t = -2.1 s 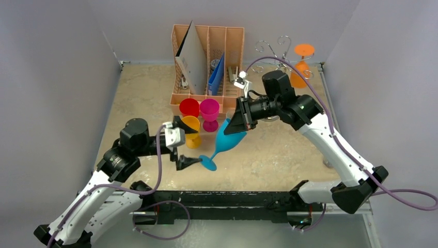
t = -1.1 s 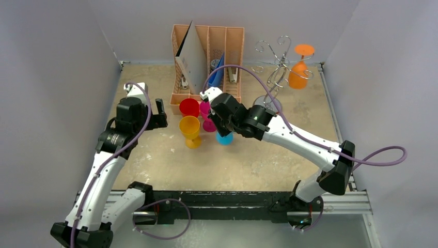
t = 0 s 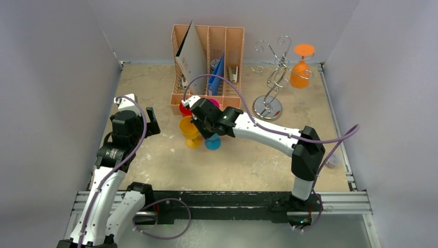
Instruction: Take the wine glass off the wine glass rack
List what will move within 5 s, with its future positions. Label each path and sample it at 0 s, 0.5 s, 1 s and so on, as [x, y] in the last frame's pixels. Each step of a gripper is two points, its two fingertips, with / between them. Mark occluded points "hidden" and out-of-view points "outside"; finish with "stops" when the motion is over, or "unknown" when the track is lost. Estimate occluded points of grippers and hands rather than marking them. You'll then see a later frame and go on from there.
robot's right gripper: [204, 132]/[204, 132] [204, 130]/[204, 130] [203, 130]/[204, 129] [202, 126]/[206, 123] [233, 108]/[239, 104] [284, 93]/[294, 93] [294, 66]/[305, 71] [307, 49]/[319, 56] [308, 48]/[318, 55] [306, 44]/[314, 49] [308, 47]/[312, 49]

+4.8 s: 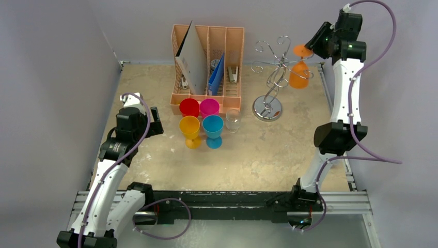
orange wine glass: [300, 68] [303, 72] [312, 69] [314, 69] [311, 71] [314, 71] [312, 72] [310, 71] [306, 68] [309, 64] [318, 63]
robot's right gripper: [306, 45]/[312, 50] [309, 47]/[311, 48] [311, 45]/[311, 45] [311, 45]/[311, 45] [314, 47]/[314, 47] [322, 50]/[322, 50] [325, 51]/[325, 51] [317, 50]/[317, 50] [314, 46]/[314, 46] [314, 43]/[314, 43] [322, 41]/[322, 41]

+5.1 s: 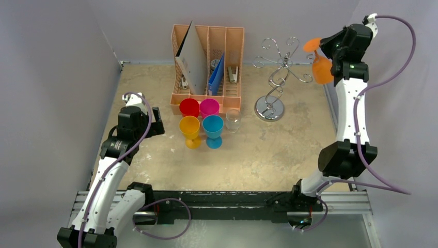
orange wine glass: [320, 62] [325, 76] [312, 91] [264, 122] [233, 137] [225, 134] [219, 130] [217, 127] [218, 124] [218, 122] [214, 115]
robot's left gripper: [140, 127]/[162, 123] [140, 127]/[162, 123] [148, 126]/[168, 124] [184, 111]/[195, 117] [206, 123]/[210, 130] [216, 133]/[217, 135] [216, 134]/[216, 135] [215, 132]/[215, 133] [216, 133]/[216, 137] [218, 133]/[218, 134] [214, 134]/[214, 134]
robot's right gripper: [324, 40]/[324, 40] [333, 45]/[333, 45] [314, 74]/[314, 74] [265, 106]/[265, 106] [228, 124]/[228, 124] [217, 121]/[217, 121] [215, 122]/[218, 120] [224, 133]/[225, 132] [225, 131]/[225, 131] [224, 131]/[224, 131] [226, 129]/[230, 124]

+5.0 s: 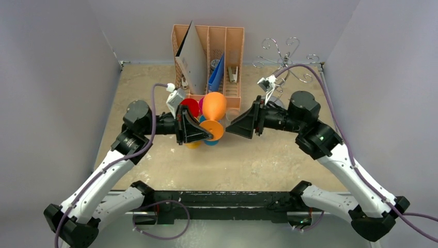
orange wine glass: [214, 114] [212, 119] [215, 124] [218, 129] [223, 134] [232, 141] [257, 151] [266, 141] [244, 133] [237, 131] [235, 131]
robot's left gripper: [213, 134]/[213, 135] [205, 149]/[204, 150] [205, 156]/[204, 157] [204, 160]/[203, 161] [204, 160]/[203, 162] [205, 150]/[198, 172] [174, 114]/[190, 136] [148, 112]/[173, 118] [140, 112]/[165, 111] [135, 115]/[159, 113] [137, 114]/[161, 113]
robot's right gripper: [226, 128]/[231, 122] [236, 104]/[243, 104] [235, 102]/[235, 102] [224, 116]/[222, 115] [227, 120]/[227, 120] [235, 130]/[235, 130] [255, 144]/[255, 144] [261, 134]/[261, 134] [236, 128]/[236, 128] [227, 129]/[227, 129] [225, 131]/[231, 126]

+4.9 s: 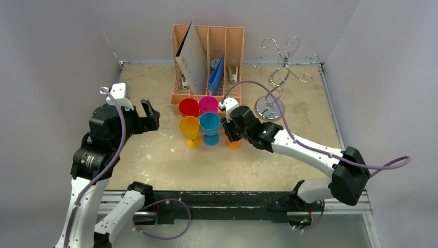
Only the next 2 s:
robot's left gripper: [134, 114]/[159, 112] [144, 114]/[167, 113] [147, 114]/[170, 114] [135, 111]/[158, 105] [131, 112]/[154, 105]
robot's right gripper: [226, 132]/[231, 129] [229, 122]/[241, 114] [254, 114]/[273, 111] [265, 106]/[284, 109] [274, 106]/[294, 109]

